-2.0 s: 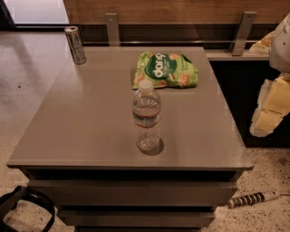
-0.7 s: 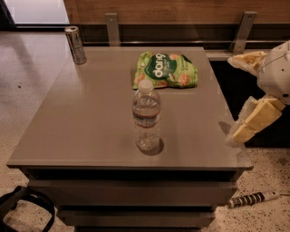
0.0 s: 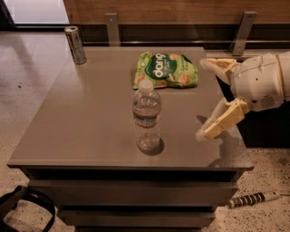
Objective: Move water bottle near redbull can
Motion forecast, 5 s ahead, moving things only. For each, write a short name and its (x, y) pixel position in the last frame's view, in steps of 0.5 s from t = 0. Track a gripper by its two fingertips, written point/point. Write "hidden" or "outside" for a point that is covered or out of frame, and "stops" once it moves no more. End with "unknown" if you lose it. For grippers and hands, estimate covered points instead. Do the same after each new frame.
clear plastic water bottle: (147, 116) (147, 116) (147, 116) (147, 116) (147, 116) (147, 116) (147, 116) (146, 116) (145, 115) (143, 114) (140, 110)
robot gripper: (202, 63)/(198, 137) (191, 69)/(189, 140) (182, 72)/(179, 143) (171, 70)/(169, 140) (159, 71)/(158, 139) (156, 79)/(154, 144) (149, 91)/(146, 143) (144, 104)/(141, 129) (142, 106)/(139, 126) (140, 105)/(137, 126) (138, 101)/(134, 122)

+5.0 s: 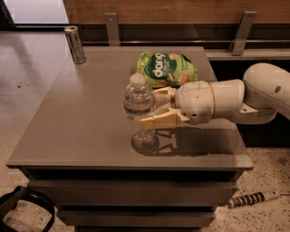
clear plastic water bottle: (140, 110) (128, 82) (114, 55) (107, 33) (108, 15) (106, 16) (106, 19) (106, 26) (103, 33) (98, 40) (93, 47)
robot gripper: (138, 101)/(134, 122) (126, 76)/(122, 95) (112, 49)/(107, 66) (104, 28)/(98, 42) (103, 12)/(97, 23) (102, 12)/(96, 22) (101, 16)/(95, 24) (102, 23)/(96, 31) (99, 30)/(94, 37) (95, 37)/(89, 44) (90, 43)/(84, 51)

